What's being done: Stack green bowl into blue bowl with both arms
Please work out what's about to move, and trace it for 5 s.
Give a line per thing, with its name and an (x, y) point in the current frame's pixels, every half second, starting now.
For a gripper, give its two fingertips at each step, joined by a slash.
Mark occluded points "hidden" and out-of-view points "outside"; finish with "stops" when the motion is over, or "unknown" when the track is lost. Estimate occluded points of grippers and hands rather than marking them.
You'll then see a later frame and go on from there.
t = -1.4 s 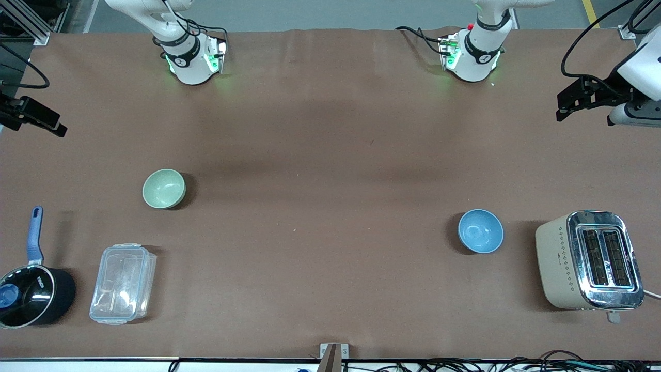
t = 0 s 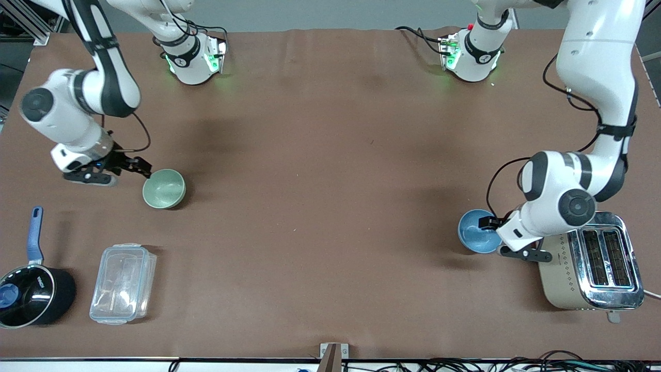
green bowl: (164, 189) (164, 189) (164, 189) (163, 189) (155, 189) (204, 192) (253, 194) (280, 193) (299, 192) (318, 191) (324, 191)
blue bowl: (480, 231) (480, 231) (478, 231) (448, 227) (384, 213) (358, 205) (331, 197) (323, 195) stops
robot's left gripper: (482, 228)/(512, 232) (485, 230)/(507, 233) (490, 230)/(499, 232) (468, 234)/(470, 234) (389, 208)/(391, 209) (340, 193)/(341, 193) (336, 202)/(350, 201) (386, 214)/(419, 210) (462, 215)/(500, 217) (520, 193)/(563, 196) (555, 169)/(602, 176)
robot's right gripper: (120, 174)/(147, 176) (140, 182)/(163, 185) (146, 188)/(155, 189) (146, 189)/(148, 190) (125, 190)/(127, 190) (166, 193)/(168, 193) (230, 191)/(232, 192) (280, 190)/(281, 191) (305, 188)/(306, 189) stops

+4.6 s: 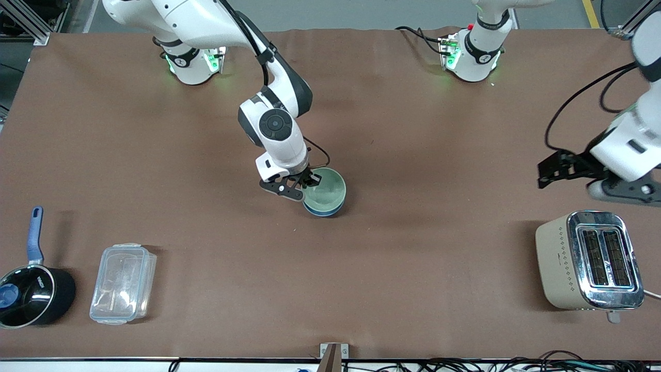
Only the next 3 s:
robot's left gripper: (539, 186)/(583, 191) (556, 167)/(603, 174) (563, 147)/(611, 153) (552, 125)/(599, 129) (536, 123)/(582, 126) (547, 121)/(594, 126) (556, 122)/(603, 126)
robot's right gripper: (304, 185)/(306, 185) (305, 185)/(307, 186) (301, 185)/(312, 189) (272, 188)/(299, 199) (167, 184)/(198, 198) (59, 153)/(96, 167) outside/(31, 121)

